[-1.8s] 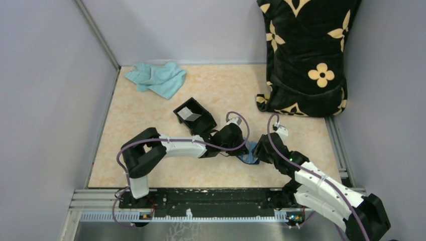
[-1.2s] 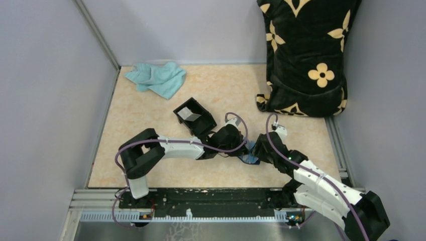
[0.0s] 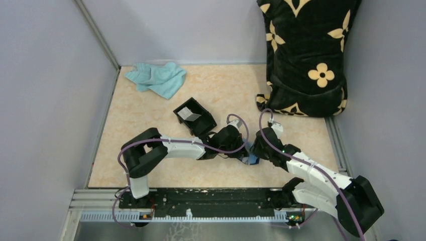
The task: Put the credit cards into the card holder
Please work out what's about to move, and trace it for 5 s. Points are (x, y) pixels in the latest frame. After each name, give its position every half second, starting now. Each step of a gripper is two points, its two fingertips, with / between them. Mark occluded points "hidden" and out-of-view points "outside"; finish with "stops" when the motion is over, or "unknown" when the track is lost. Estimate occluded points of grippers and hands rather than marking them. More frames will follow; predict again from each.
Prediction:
robot's left gripper: (249, 155)/(249, 155) (244, 149)/(244, 149) (241, 146)/(241, 146) (240, 150)/(240, 150) (241, 151)/(241, 151) (241, 151)/(241, 151) (241, 151)/(241, 151) stops
robot's right gripper: (251, 149)/(257, 151) (253, 149)/(257, 151) (253, 149)/(256, 151) (253, 151)/(256, 152) (253, 151)/(258, 154) (253, 150)/(264, 156) (256, 149)/(266, 154) (254, 149)/(266, 155) (254, 146)/(267, 152) (259, 155)/(263, 157) (260, 154)/(261, 154)

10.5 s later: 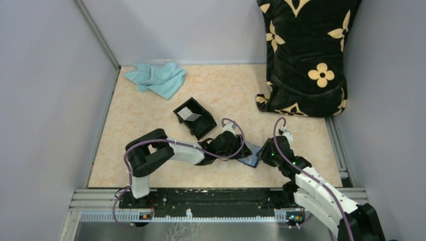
blue card holder: (246, 152) (242, 152) (242, 152) (242, 152) (242, 152) (239, 152) (237, 151) (228, 149) stops
silver credit card: (250, 154) (247, 154) (247, 154) (248, 154) (248, 154) (245, 154) (243, 153) (234, 151) stops
robot's left gripper: (244, 152)/(250, 152) (240, 151)/(248, 150) (240, 151)/(248, 150) (241, 151)/(247, 150) (241, 150)/(249, 149) (236, 149)/(246, 148) (231, 148)/(240, 147) (220, 147)/(228, 147) (218, 147)/(225, 147) (218, 143)/(223, 143) (221, 143)/(221, 143)
robot's right gripper: (257, 153)/(263, 156) (258, 154)/(263, 156) (255, 150)/(258, 151) (253, 149)/(253, 150) (252, 150)/(252, 150) (251, 149)/(251, 149) (253, 149)/(253, 149) (254, 151)/(254, 151) (252, 151)/(254, 152) (249, 152)/(250, 153) (249, 151)/(250, 151)

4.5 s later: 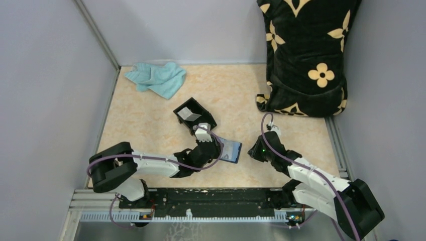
robot's left gripper: (218, 143)/(222, 143) (221, 143)/(221, 143) (218, 146)/(218, 146) (218, 147)/(218, 147) (221, 147)/(221, 147) (223, 147)/(223, 147) (224, 148)/(224, 148) (225, 148)/(225, 148) (219, 146)/(225, 147) (224, 132)/(234, 132) (197, 130)/(213, 128)
robot's right gripper: (249, 152)/(250, 152) (249, 151)/(250, 151) (249, 151)/(250, 151) (248, 151)/(249, 152) (245, 149)/(246, 150) (242, 149)/(244, 150) (243, 151)/(244, 151) (242, 150)/(243, 150) (245, 148)/(246, 148) (240, 130)/(257, 130) (214, 117)/(229, 112)

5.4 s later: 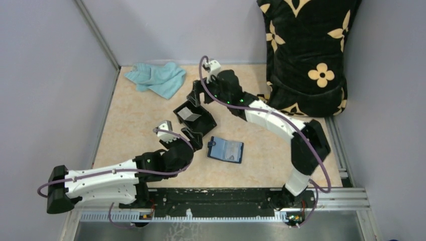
black credit card: hidden hidden hidden hidden hidden hidden (190, 107) (193, 105) (208, 117) (216, 134) (213, 142)
robot's left gripper: (186, 139)/(200, 133) (172, 151)/(182, 140) (170, 141)/(183, 132) (176, 134)/(190, 129) (178, 135)/(191, 129) (179, 132)/(191, 126) (176, 133)/(188, 127) (173, 129)/(187, 123) (179, 122)/(194, 120) (199, 131)/(206, 121) (205, 139)/(210, 126)
robot's right gripper: (187, 98)/(201, 91) (185, 112)/(194, 106) (183, 113)/(191, 108) (183, 114)/(190, 110) (184, 113)/(187, 111) (185, 111)/(186, 111) (188, 108)/(188, 108) (193, 102)/(193, 102) (209, 112)/(209, 112) (220, 133)/(220, 133) (221, 137)/(221, 137)

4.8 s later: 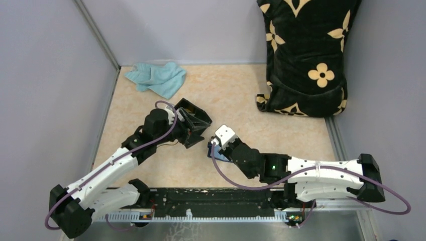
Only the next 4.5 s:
black credit card: (213, 142) (214, 141) (214, 139) (215, 137) (217, 133) (220, 129) (222, 127) (224, 128) (224, 130) (229, 133)
robot's left gripper: (204, 137)/(209, 125) (206, 139)/(211, 127) (211, 136)/(211, 136) (211, 133)/(211, 133) (212, 127)/(212, 127) (217, 121)/(217, 121) (220, 124)/(220, 124) (222, 126)/(222, 126) (222, 127)/(222, 127) (210, 129)/(213, 126)
robot's right gripper: (222, 136)/(222, 136) (213, 142)/(213, 142) (211, 142)/(211, 142) (213, 152)/(222, 144) (230, 126)/(240, 125) (236, 115)/(241, 117) (229, 125)/(233, 126) (227, 126)/(230, 127) (225, 127)/(225, 127) (231, 129)/(231, 129)

